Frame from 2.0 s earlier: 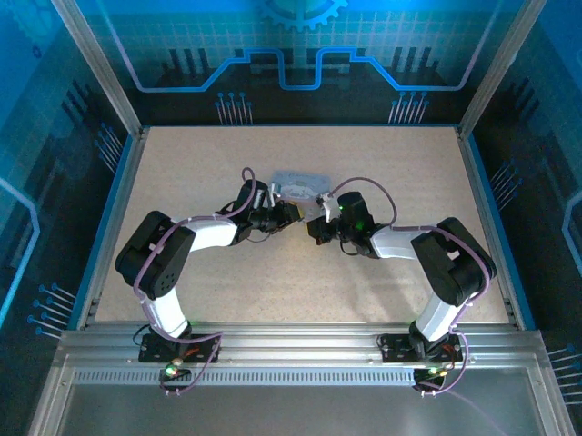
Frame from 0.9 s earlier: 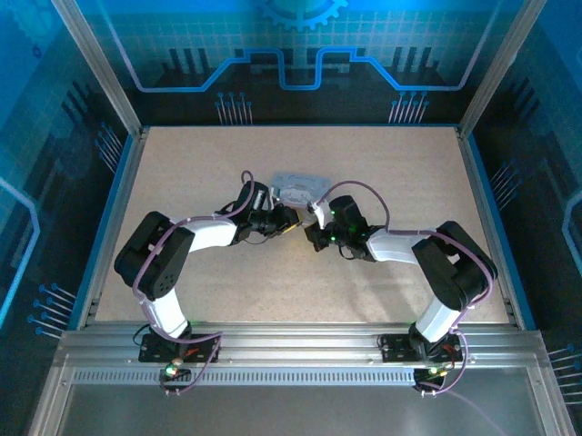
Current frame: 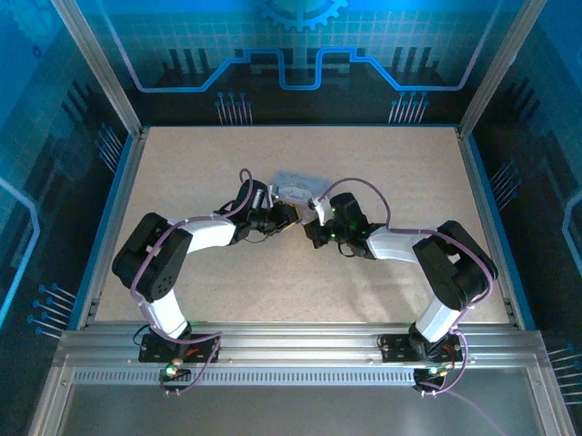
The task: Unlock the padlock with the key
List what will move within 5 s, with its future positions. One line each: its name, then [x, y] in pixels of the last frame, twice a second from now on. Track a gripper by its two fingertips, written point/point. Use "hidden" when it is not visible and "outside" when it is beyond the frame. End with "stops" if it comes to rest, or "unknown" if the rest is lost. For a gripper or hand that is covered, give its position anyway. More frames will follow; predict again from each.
robot's right gripper: [304, 226]/[304, 226] [304, 227]/[304, 227] [304, 225]/[304, 225] [303, 224]/[303, 224] [305, 224]/[305, 223] [307, 227]/[307, 226] [309, 234]/[309, 234] [308, 235]/[308, 235] [314, 234]/[314, 234] [319, 230]/[320, 230] [314, 234]/[315, 234]

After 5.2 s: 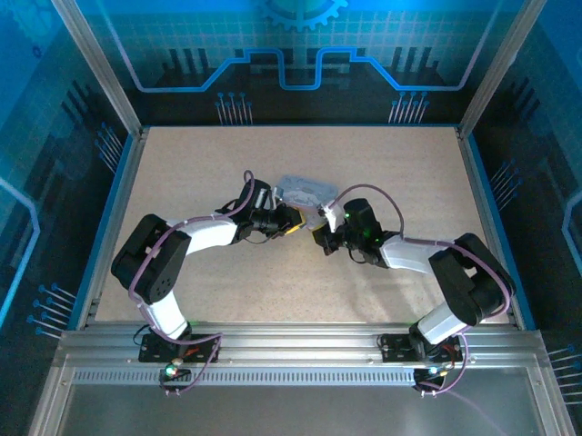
small silver key: [310, 227] [309, 227] [309, 227] [308, 226] [305, 223] [306, 222] [309, 227] [307, 232] [305, 234] stops
robot's left gripper: [299, 225]/[303, 222] [299, 225]/[302, 223] [299, 226]/[302, 223] [298, 225]/[302, 222] [297, 223]/[301, 220] [297, 219]/[300, 216] [301, 224]/[305, 219] [291, 228]/[300, 219] [280, 235]/[288, 225] [283, 231]/[289, 222] [290, 237]/[295, 228]
robot's right gripper: [313, 232]/[313, 232] [310, 232]/[310, 232] [309, 231]/[310, 231] [308, 229]/[308, 229] [304, 225]/[304, 225] [303, 221]/[304, 221] [308, 226]/[308, 226] [308, 233]/[308, 233] [307, 236]/[307, 236] stops

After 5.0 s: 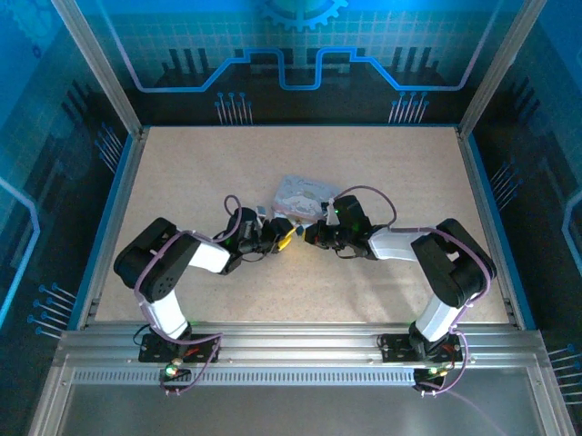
robot's right gripper: [304, 237]/[304, 237] [303, 237]/[303, 237] [303, 237]/[303, 237] [306, 234]/[313, 236] [338, 205]/[356, 202] [354, 198]/[386, 182] [334, 227]/[357, 198] [313, 254]/[319, 224] [302, 247]/[305, 227] [303, 241]/[305, 230] [305, 235]/[305, 233]

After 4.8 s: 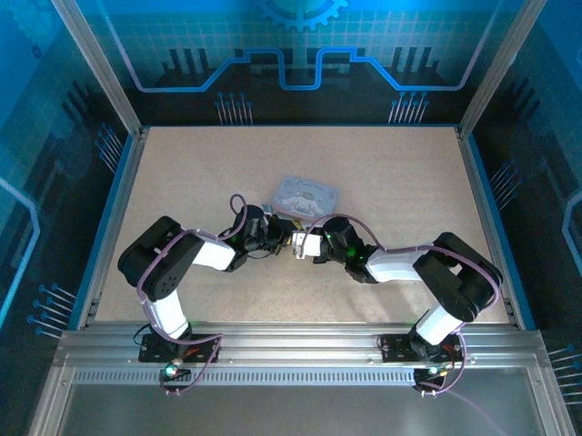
small blue padlock: [299, 229] [299, 227] [297, 225] [296, 224] [296, 224] [298, 224] [303, 225] [307, 228] [310, 230] [313, 232] [315, 237]
small silver key: [303, 235] [302, 234] [301, 231] [300, 231] [301, 230] [304, 230] [308, 231] [312, 233] [315, 235] [318, 238] [320, 244]
robot's left gripper: [298, 231]/[298, 230] [297, 229]/[298, 228] [296, 226]/[297, 224] [296, 225]/[297, 224] [295, 229]/[297, 224] [282, 230]/[287, 220] [250, 213]/[263, 200] [263, 198]/[276, 188] [276, 206]/[285, 199] [277, 210]/[284, 204] [278, 220]/[286, 214]
robot's right gripper: [304, 237]/[305, 232] [304, 233]/[304, 233] [303, 229]/[303, 229] [303, 230]/[303, 230] [300, 233]/[300, 232] [304, 234]/[305, 233] [312, 233]/[312, 233] [315, 236]/[316, 236] [318, 237]/[318, 237] [321, 240]/[321, 240] [323, 249]/[326, 249]

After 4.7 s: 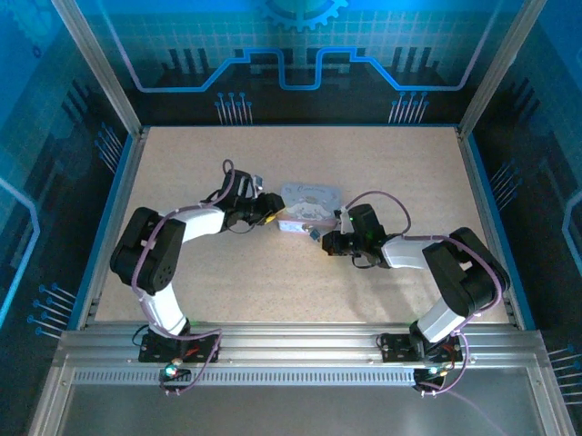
robot's left gripper: [277, 214]/[285, 208] [278, 223]/[285, 217] [277, 226]/[284, 220] [276, 230]/[283, 224] stops
robot's right gripper: [322, 242]/[322, 242] [324, 251]/[330, 251] [323, 230]/[334, 229] [316, 213]/[326, 212] [325, 217]/[334, 218] [315, 231]/[323, 233] [314, 235]/[319, 236] [314, 231]/[318, 232] stops

